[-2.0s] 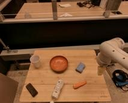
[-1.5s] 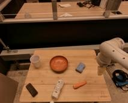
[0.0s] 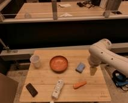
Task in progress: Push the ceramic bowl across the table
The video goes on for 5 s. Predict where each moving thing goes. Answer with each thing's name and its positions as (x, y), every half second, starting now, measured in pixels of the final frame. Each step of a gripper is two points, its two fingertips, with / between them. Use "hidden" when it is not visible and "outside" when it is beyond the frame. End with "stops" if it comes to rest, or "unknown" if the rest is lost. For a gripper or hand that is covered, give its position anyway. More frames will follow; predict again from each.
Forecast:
robot's right gripper: (91, 75)/(87, 61) (87, 76)/(83, 62) (84, 76)/(80, 62) (82, 77)/(78, 63) (80, 77)/(76, 64) (78, 77)/(75, 64) (77, 77)/(74, 65) (76, 76)/(74, 65) (75, 76)/(73, 66) (74, 75)/(72, 65) (74, 74)/(72, 66)

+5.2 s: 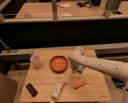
terracotta ceramic bowl: (59, 64) (59, 64) (59, 64) (59, 64) (59, 64) (58, 64) (57, 63) (56, 62) (56, 61) stops
robot's right gripper: (73, 73)/(72, 66) (72, 71)/(71, 67) (70, 70)/(70, 67) (68, 68)/(68, 67) (68, 68)/(67, 66) (67, 68)/(67, 66) (66, 68)/(66, 66) (65, 68)/(64, 66) (64, 68)/(63, 66) stops

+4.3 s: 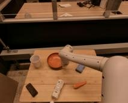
terracotta ceramic bowl: (56, 61) (56, 61) (56, 61) (56, 61) (55, 61) (55, 61) (55, 61) (54, 60) stops
robot's right gripper: (63, 67)/(63, 66) (63, 67)/(63, 66) (63, 67)/(62, 65) (63, 67)/(62, 65) (62, 66)/(62, 65) (62, 66)/(62, 65) (62, 66)/(62, 64) (62, 66)/(62, 64) (62, 65)/(61, 64) stops

